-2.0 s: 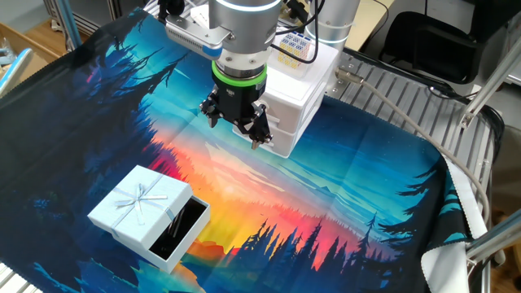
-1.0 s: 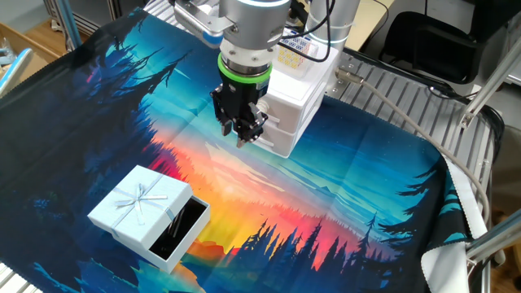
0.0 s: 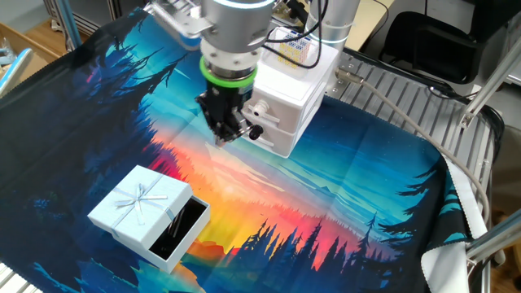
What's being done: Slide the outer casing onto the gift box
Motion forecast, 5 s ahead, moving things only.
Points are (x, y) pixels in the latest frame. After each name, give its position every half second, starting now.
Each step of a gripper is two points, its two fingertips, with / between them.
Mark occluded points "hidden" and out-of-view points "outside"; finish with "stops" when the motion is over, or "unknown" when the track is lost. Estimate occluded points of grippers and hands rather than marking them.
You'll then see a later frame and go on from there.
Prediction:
gripper: (220, 144)/(220, 144) (199, 152)/(199, 152) (179, 155)/(179, 155) (157, 161)/(157, 161) (157, 165)/(157, 165) (158, 167)/(158, 167) (159, 166)/(159, 166) (159, 167)/(159, 167) (157, 168)/(157, 168) (152, 171)/(152, 171) (137, 175)/(137, 175)

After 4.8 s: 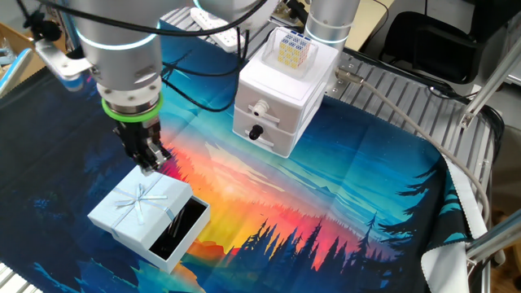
gripper: (145, 174)/(145, 174) (126, 181)/(126, 181) (114, 184)/(114, 184) (96, 187)/(96, 187) (93, 189)/(93, 189) (95, 191)/(95, 191) (96, 192)/(96, 192) (94, 194)/(94, 194) (96, 193)/(96, 193) (92, 186)/(92, 186) (102, 185)/(102, 185)

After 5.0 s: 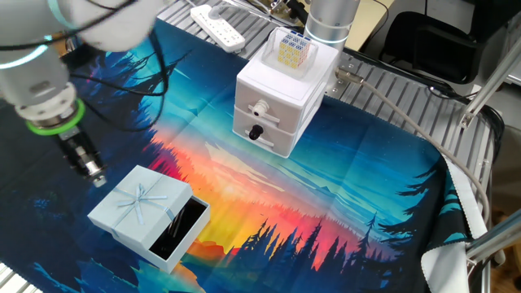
light blue gift box lid with bow: (140, 206) (140, 206) (140, 206) (140, 206) (140, 206) (140, 206) (142, 207) (148, 211) (154, 214) (159, 218) (161, 220)
gripper: (102, 185)/(102, 185) (98, 184)/(98, 184) (101, 181)/(101, 181) (103, 182)/(103, 182) (109, 185)/(109, 185) (113, 188)/(113, 188) (121, 188)/(121, 188) (125, 189)/(125, 189) (129, 190)/(129, 190) (134, 192)/(134, 192) (137, 192)/(137, 192)

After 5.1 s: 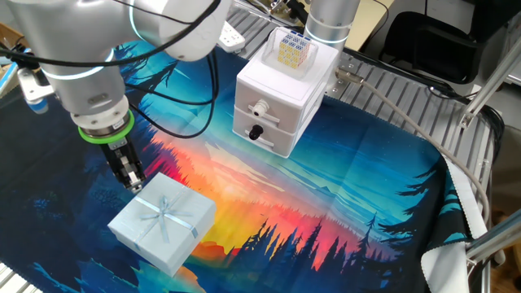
gripper: (137, 192)/(137, 192) (137, 192)/(137, 192) (137, 191)/(137, 191) (135, 193)/(135, 193) (134, 195)/(134, 195) (136, 193)/(136, 193) (134, 195)/(134, 195) (142, 196)/(142, 196) (160, 205)/(160, 205) (168, 212)/(168, 212) (179, 217)/(179, 217)

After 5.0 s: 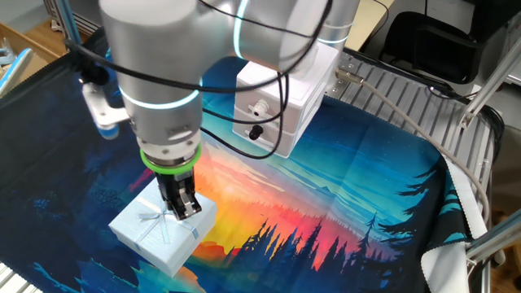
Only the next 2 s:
gripper: (179, 217)/(179, 217) (182, 222)/(182, 222) (185, 225)/(185, 225) (185, 229)/(185, 229) (184, 218)/(184, 218)

